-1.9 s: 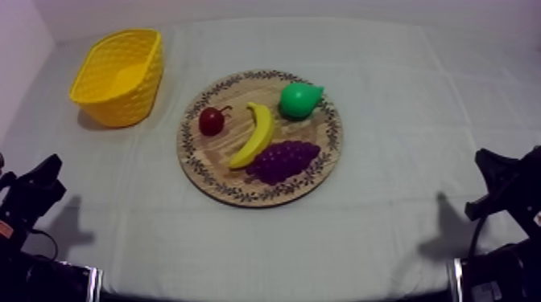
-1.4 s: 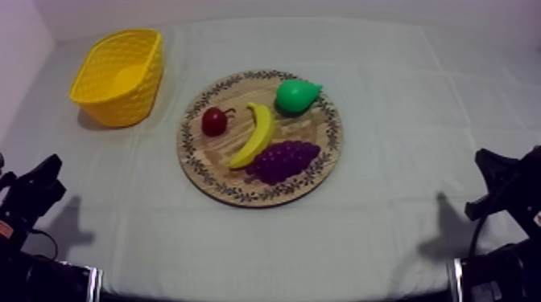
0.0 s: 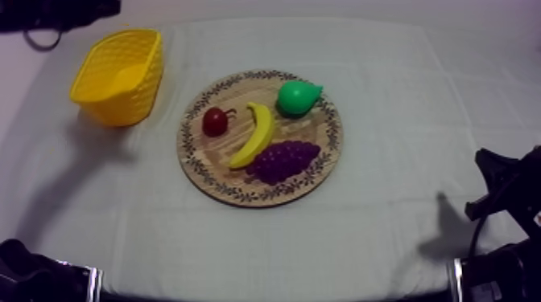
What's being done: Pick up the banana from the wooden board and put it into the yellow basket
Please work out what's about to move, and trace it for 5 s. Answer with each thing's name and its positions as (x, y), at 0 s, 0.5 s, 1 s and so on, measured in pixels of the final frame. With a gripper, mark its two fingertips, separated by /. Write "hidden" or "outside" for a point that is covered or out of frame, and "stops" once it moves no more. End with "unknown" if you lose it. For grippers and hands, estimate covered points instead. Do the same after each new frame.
robot's left gripper: (119, 9)/(119, 9) outside (244, 45)/(244, 45) (238, 60)/(238, 60) (232, 64)/(243, 63) (221, 75)/(277, 69) (222, 93)/(278, 87) (233, 114)/(285, 112) (238, 125)/(287, 123) (243, 134)/(289, 133) (243, 134)/(281, 133)

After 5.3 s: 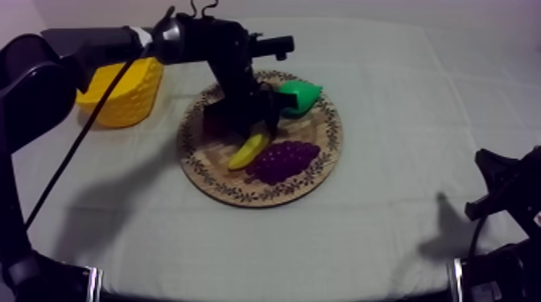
yellow toy banana: (256, 138) (254, 138) (255, 122) (229, 67) (166, 39) (106, 45) (111, 64) (119, 77) (124, 86) (123, 90) (120, 92)
robot's left gripper: (246, 135)/(275, 135) (251, 135)/(272, 134) (252, 126)/(273, 125) (239, 61)/(262, 57) (150, 12)/(170, 4) (106, 44)/(125, 36) (112, 61)/(130, 55) (122, 73)/(140, 67) (127, 83)/(144, 78) (121, 84)/(149, 76) (115, 70)/(131, 64)

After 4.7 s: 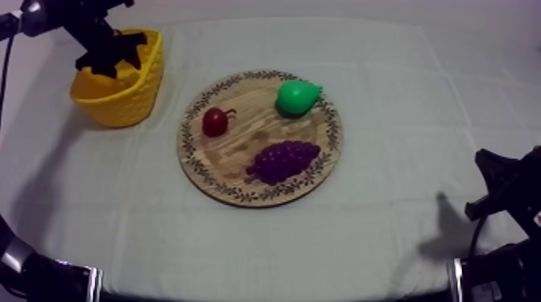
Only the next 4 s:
robot's left gripper: (119, 79)/(145, 71) (111, 67)/(119, 64) (87, 34)/(89, 33) (52, 47)/(53, 47) (66, 154)/(66, 154) (58, 163)/(58, 163) (71, 163)/(71, 163) stops

